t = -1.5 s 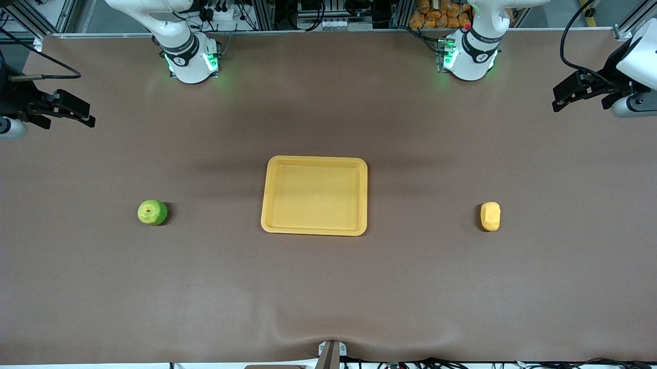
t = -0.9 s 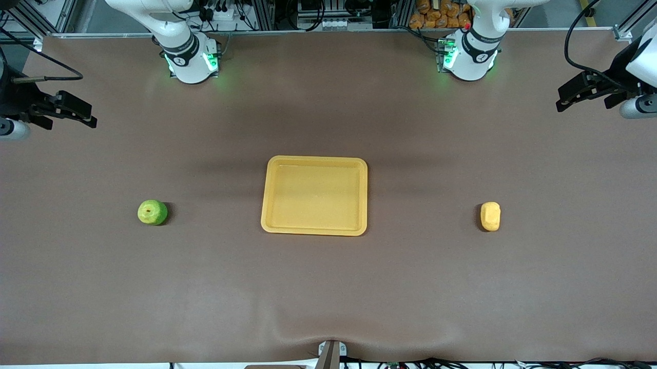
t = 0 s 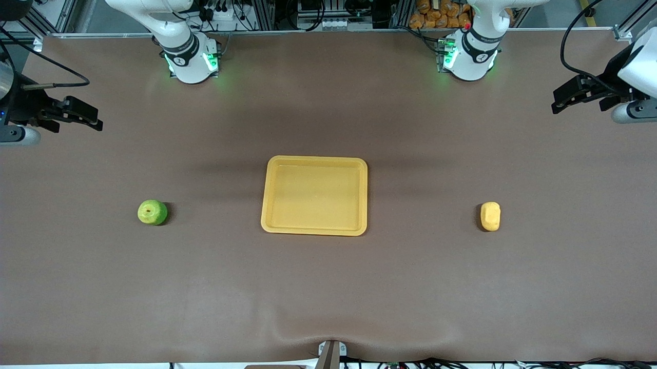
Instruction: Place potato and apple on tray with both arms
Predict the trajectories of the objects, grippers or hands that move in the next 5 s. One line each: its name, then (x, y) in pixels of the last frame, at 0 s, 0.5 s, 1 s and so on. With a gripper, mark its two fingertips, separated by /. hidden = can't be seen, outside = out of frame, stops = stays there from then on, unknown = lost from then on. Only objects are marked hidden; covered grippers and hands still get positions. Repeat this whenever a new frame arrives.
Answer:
robot's left gripper: (556, 116)/(601, 112) (549, 123)/(591, 120) (545, 133)/(587, 131) (538, 145)/(578, 143) (522, 168)/(560, 166) (506, 184)/(540, 183) (497, 206)/(529, 205) (495, 216)/(525, 215) (488, 218)/(517, 217) (487, 221)/(511, 221) (484, 223)/(507, 223)
robot's right gripper: (61, 129)/(101, 127) (72, 137)/(110, 135) (76, 141)/(114, 138) (84, 148)/(122, 146) (102, 158)/(139, 154) (121, 173)/(156, 166) (139, 191)/(169, 177) (142, 205)/(167, 186) (131, 221)/(150, 196) (137, 227)/(150, 201) (142, 226)/(153, 200)

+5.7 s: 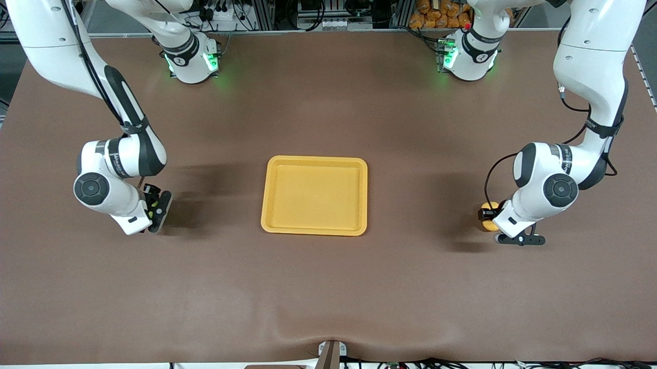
green apple: hidden hidden hidden hidden (147, 215) (170, 213) (204, 206) (226, 200) (239, 197) hidden hidden
yellow potato: (491, 216) (491, 213) (489, 207) (466, 202) (441, 197) (417, 192) hidden hidden hidden hidden hidden
robot's left gripper: (484, 221)/(502, 221) (486, 220)/(500, 221) (483, 212)/(499, 213) (468, 209)/(483, 210) (437, 202)/(452, 202) (403, 195)/(418, 194) (374, 198)/(389, 198) (356, 199)/(371, 200) (349, 199)/(363, 200) (346, 201)/(360, 202) (343, 204)/(370, 206)
robot's right gripper: (148, 223)/(157, 201) (147, 225)/(155, 202) (152, 231)/(158, 207) (147, 231)/(153, 205) (139, 229)/(146, 201) (165, 228)/(170, 199) (200, 219)/(204, 190) (223, 211)/(226, 183) (246, 205)/(248, 178) (264, 204)/(266, 178) (274, 203)/(276, 179)

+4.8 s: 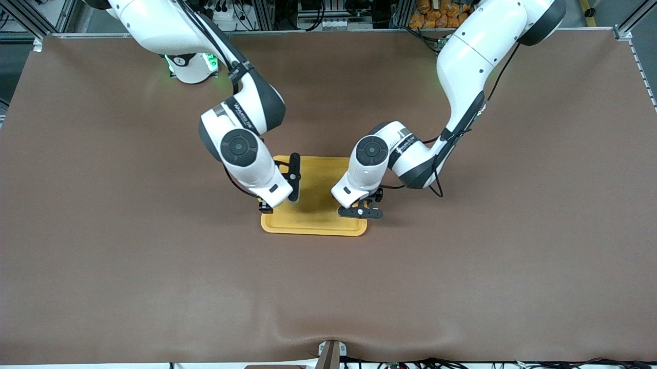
robot's left gripper: (343, 202)/(367, 203) (356, 212)/(384, 212) (395, 212)/(427, 209) (429, 202)/(465, 198) (459, 187)/(497, 182) (494, 177)/(536, 175) (522, 166)/(566, 165) (545, 144)/(591, 144) (548, 120)/(595, 120) (542, 104)/(587, 105) (544, 107)/(588, 107)
robot's right gripper: (271, 205)/(272, 179) (277, 202)/(279, 178) (284, 203)/(287, 180) (283, 204)/(287, 181) (285, 202)/(291, 180) (286, 203)/(294, 179) (268, 201)/(279, 176) (201, 209)/(224, 184) (140, 199)/(173, 178) (91, 181)/(131, 167) (69, 163)/(109, 156)

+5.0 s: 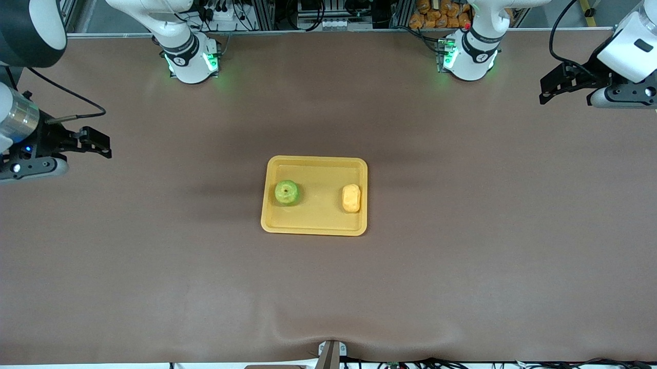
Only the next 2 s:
robot's right gripper: (68, 161)/(109, 154) (60, 144)/(100, 145) (56, 132)/(96, 135) stops

